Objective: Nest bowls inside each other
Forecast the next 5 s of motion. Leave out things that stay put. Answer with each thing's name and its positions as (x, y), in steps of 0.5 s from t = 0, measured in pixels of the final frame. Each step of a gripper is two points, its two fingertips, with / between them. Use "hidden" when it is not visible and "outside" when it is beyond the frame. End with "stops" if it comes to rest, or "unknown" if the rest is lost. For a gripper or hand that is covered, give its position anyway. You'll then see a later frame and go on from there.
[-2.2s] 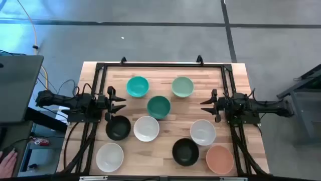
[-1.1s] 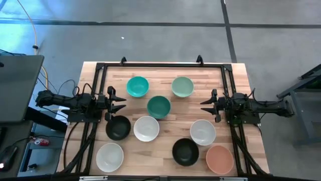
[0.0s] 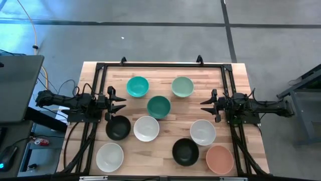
robot's left gripper: (126, 101)/(126, 105) (126, 101)/(126, 105) (126, 101)/(126, 105) (126, 101)/(126, 105) (126, 101)/(126, 105) (126, 100)/(126, 105) (125, 99)/(123, 102) (124, 97)/(123, 100) (124, 94)/(123, 97) (123, 90)/(123, 93) (124, 86)/(125, 89)
robot's right gripper: (200, 108)/(200, 104) (200, 108)/(200, 104) (200, 105)/(200, 101) (200, 106)/(200, 104) (200, 106)/(200, 103) (200, 106)/(200, 104) (200, 106)/(200, 104) (201, 108)/(200, 107) (205, 99)/(204, 97) (202, 90)/(203, 88) (197, 81)/(199, 79)

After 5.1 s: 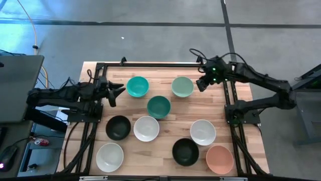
robot's right gripper: (196, 82)/(198, 79) (200, 78)/(203, 76) (193, 82)/(196, 82) (191, 84)/(195, 83) (190, 83)/(193, 83) (191, 83)/(192, 83) (190, 83)/(192, 83) (188, 87)/(190, 87) (188, 87)/(190, 87) (189, 85)/(191, 84) (189, 84)/(190, 84)

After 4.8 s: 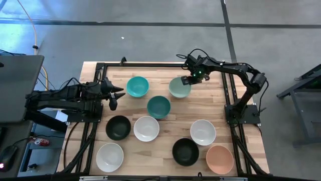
light green bowl: (180, 87) (180, 87) (180, 88) (176, 83) (170, 89) (166, 95) (162, 100) (159, 104) (159, 105) stops
robot's right gripper: (189, 84)/(191, 84) (189, 84)/(189, 84) (188, 85)/(188, 85) (186, 78)/(186, 78) (180, 85)/(180, 85) (174, 91)/(174, 91) (169, 94)/(169, 94) (167, 95)/(167, 95) (168, 98)/(168, 98) (167, 96)/(167, 96) (167, 101)/(167, 101)

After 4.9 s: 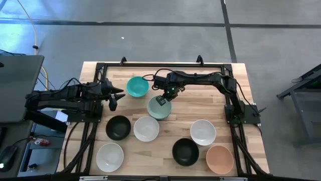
robot's left gripper: (124, 91)/(125, 95) (124, 91)/(125, 95) (123, 89)/(125, 92) (122, 86)/(125, 88) (124, 85)/(127, 86) (125, 79)/(128, 80) (126, 79)/(129, 81) (128, 80)/(130, 82) (127, 80)/(130, 82) (129, 81)/(132, 83) (130, 82)/(130, 82)
robot's right gripper: (168, 100)/(168, 100) (167, 101)/(168, 100) (168, 98)/(170, 97) (164, 92)/(166, 90) (168, 84)/(169, 82) (177, 76)/(178, 74) (179, 78)/(180, 76) stops

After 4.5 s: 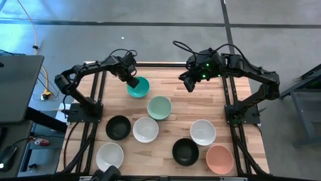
turquoise bowl: (138, 87) (140, 86) (141, 85) (147, 89) (154, 94) (160, 100) (160, 108) stops
robot's left gripper: (129, 81)/(132, 83) (130, 82)/(130, 82) (133, 79)/(133, 79) (139, 79)/(139, 79) (145, 85)/(145, 85) (153, 92)/(153, 92) (154, 99)/(154, 99) (153, 98)/(153, 98) (152, 98)/(152, 98) (152, 98)/(152, 98) (154, 98)/(156, 100)

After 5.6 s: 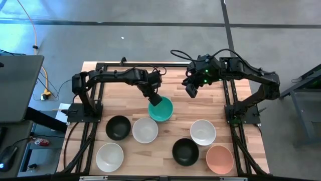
robot's left gripper: (153, 97)/(155, 100) (150, 88)/(152, 90) (157, 72)/(159, 74) (159, 88)/(158, 90) (147, 93)/(147, 97) (143, 87)/(143, 91) (142, 87)/(142, 91) (142, 87)/(142, 91) (142, 88)/(142, 92) stops
robot's right gripper: (182, 84)/(183, 82) (188, 90)/(189, 89) (199, 100)/(199, 98) (199, 100)/(199, 98) (210, 111)/(210, 109) (211, 116)/(212, 114) (210, 120)/(211, 118) (208, 122)/(209, 121) (209, 121)/(210, 120) (208, 122)/(210, 120) (207, 124)/(209, 122)

